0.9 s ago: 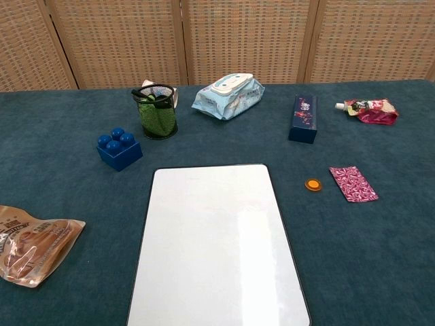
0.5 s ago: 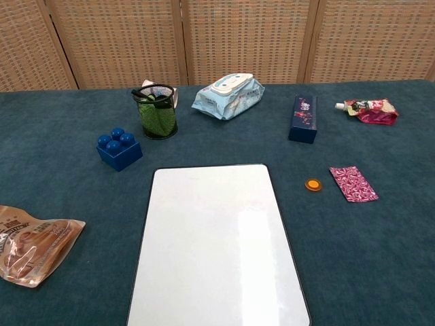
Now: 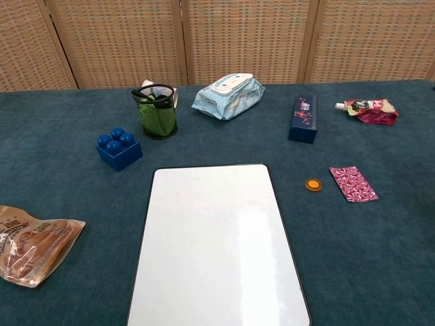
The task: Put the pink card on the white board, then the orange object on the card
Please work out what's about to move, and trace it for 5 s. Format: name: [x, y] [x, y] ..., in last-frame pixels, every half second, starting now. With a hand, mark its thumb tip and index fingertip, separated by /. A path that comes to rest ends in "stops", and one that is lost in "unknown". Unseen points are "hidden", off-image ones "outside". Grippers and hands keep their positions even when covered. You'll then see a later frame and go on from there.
pink patterned card: [353, 184] [353, 184] [353, 184] [353, 184] [353, 184] [355, 187] [340, 183] [303, 187] [247, 197] [218, 206] [215, 210]
robot hand: outside [399, 170]/[358, 118] [373, 190]/[338, 144] [374, 199]/[338, 154] [377, 204]/[341, 160] [378, 205]/[349, 169] [366, 199]/[337, 163] [327, 199]/[304, 166] [271, 210]/[249, 166] [270, 199]/[240, 142] [299, 180]/[280, 143]

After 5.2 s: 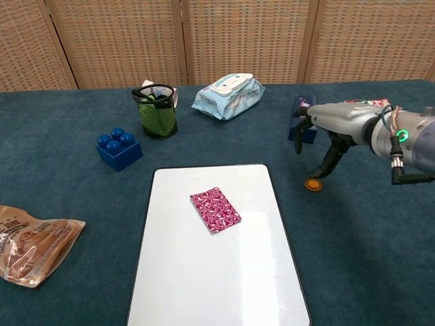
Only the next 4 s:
round orange magnet: [313, 185] [313, 185] [313, 185] [314, 185] [313, 187] [297, 181] [251, 180] [224, 194] [222, 198]
robot hand: [309, 177]/[298, 152] [312, 188]/[301, 165] [315, 193]/[306, 172] [316, 196]/[309, 177] [313, 196]/[309, 180] [297, 191]/[293, 174] [251, 190]/[249, 172] [225, 205]/[223, 186] [224, 208]/[221, 190]

